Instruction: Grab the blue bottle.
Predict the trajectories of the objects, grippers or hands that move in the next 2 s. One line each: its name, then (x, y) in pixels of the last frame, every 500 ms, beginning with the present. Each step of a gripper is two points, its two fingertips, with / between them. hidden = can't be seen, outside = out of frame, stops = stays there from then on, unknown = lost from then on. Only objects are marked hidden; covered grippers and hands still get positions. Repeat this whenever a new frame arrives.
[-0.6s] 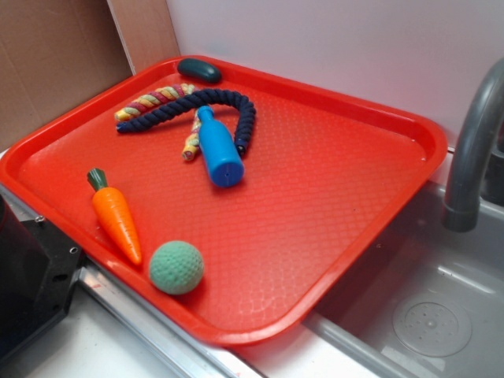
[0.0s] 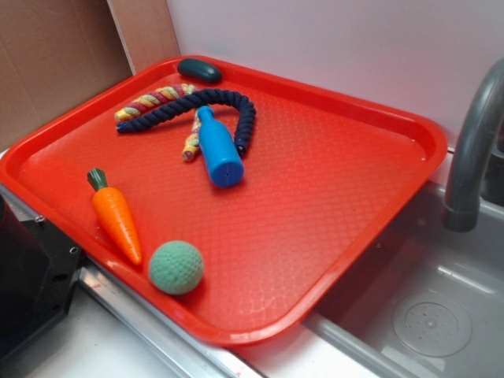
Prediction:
blue bottle: (219, 150) (219, 150) (219, 150) (219, 150) (203, 140)
robot's right gripper: outside (132, 48)/(194, 36) (154, 122)/(216, 109) (186, 150)/(246, 142) (198, 156)/(244, 153)

